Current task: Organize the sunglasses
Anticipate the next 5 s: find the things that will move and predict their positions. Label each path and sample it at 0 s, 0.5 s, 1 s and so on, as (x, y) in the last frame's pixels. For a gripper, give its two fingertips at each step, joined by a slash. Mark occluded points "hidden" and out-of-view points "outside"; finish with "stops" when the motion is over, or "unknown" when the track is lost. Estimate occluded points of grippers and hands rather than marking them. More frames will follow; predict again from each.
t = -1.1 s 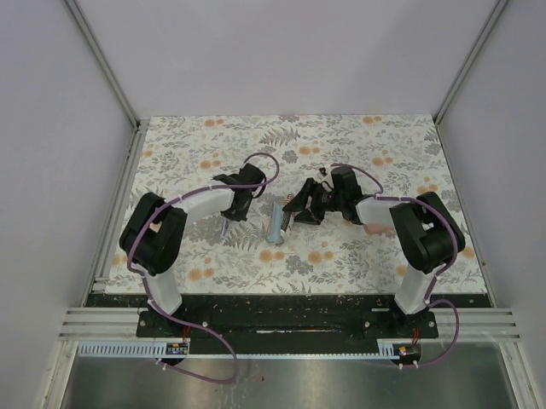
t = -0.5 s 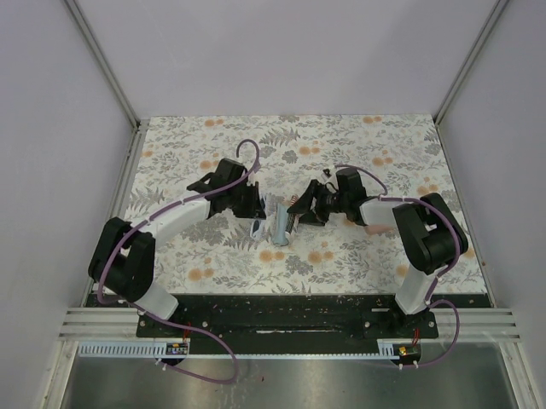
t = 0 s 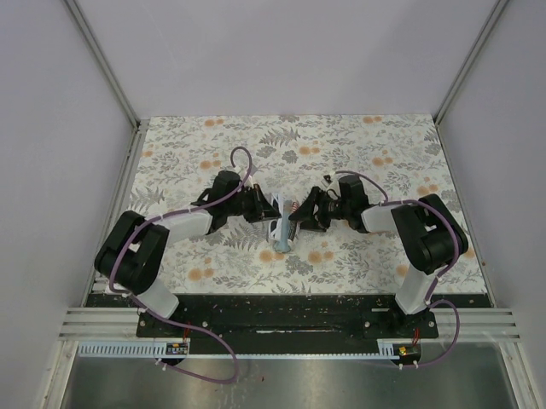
white-framed sunglasses: (276, 216) (281, 219) (283, 225) (283, 227) (284, 225) (287, 223) hidden hidden hidden hidden hidden
flag-print glasses case: (288, 227) (287, 226) (288, 227) (288, 228) (289, 225) (290, 219) (290, 215) (303, 217) stops
robot's left gripper: (280, 215)/(280, 215) (285, 217)/(285, 217) (288, 224)/(288, 224) (281, 228)/(285, 226) (272, 228)/(279, 226) (253, 230)/(260, 228) (246, 235)/(252, 232) stops
robot's right gripper: (290, 217)/(298, 225) (290, 217)/(297, 225) (290, 219)/(298, 227) (290, 219)/(298, 227) (290, 217)/(300, 224) (288, 210)/(302, 216) (276, 212)/(293, 213) (296, 223)/(322, 218) (296, 218)/(321, 210) (289, 217)/(312, 207) (286, 212)/(308, 203)

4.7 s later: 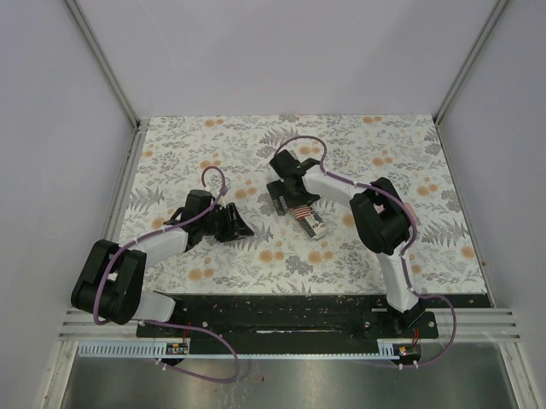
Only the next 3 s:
robot's left gripper: (245, 235)/(253, 233) (246, 235)/(253, 233) (246, 236)/(253, 233) (246, 236)/(253, 233) (246, 235)/(253, 233) (230, 217)/(250, 216) (205, 213)/(228, 215)
robot's right gripper: (285, 213)/(308, 204) (290, 209)/(307, 203) (292, 213)/(317, 205) (303, 196)/(308, 195) (303, 214)/(311, 213) (318, 192)/(349, 191) (353, 209)/(381, 213)

